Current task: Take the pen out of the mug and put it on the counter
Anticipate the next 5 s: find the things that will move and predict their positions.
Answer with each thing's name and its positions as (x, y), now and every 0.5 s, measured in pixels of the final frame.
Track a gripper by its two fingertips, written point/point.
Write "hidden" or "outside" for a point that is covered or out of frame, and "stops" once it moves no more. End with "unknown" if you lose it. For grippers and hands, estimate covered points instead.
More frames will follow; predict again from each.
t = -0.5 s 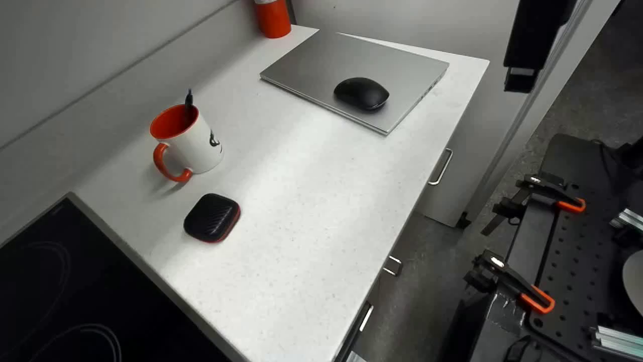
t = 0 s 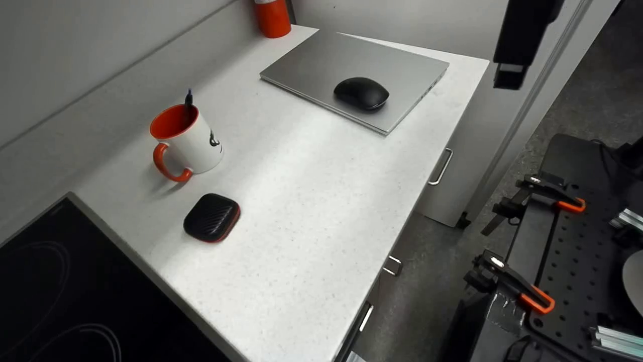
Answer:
black robot gripper: (507, 88)/(523, 68) (442, 88)/(464, 59) (377, 88)/(404, 50) (317, 89)/(352, 56) (259, 89)/(301, 63) (204, 90)/(254, 71) (196, 97)/(245, 77) (171, 93)/(218, 75) (83, 95)/(108, 80) (12, 98)/(19, 87) (166, 106)/(189, 100)

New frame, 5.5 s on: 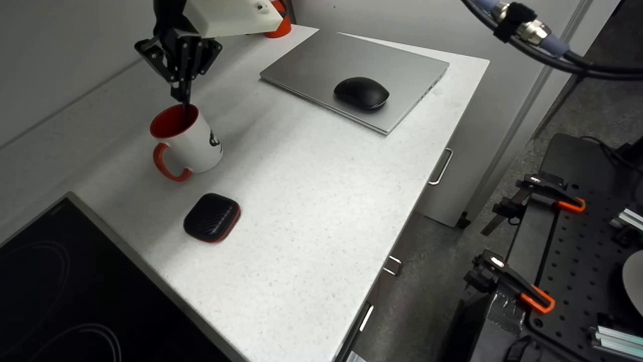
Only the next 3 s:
dark ballpoint pen: (186, 126) (179, 111) (187, 89) (226, 70) (254, 76) (271, 105) (289, 133)
black robot gripper: (178, 99)/(186, 98) (172, 85)/(180, 83) (179, 62)/(188, 60) (221, 41)/(230, 40) (252, 48)/(262, 47) (274, 80)/(285, 76) (296, 111)/(308, 106)

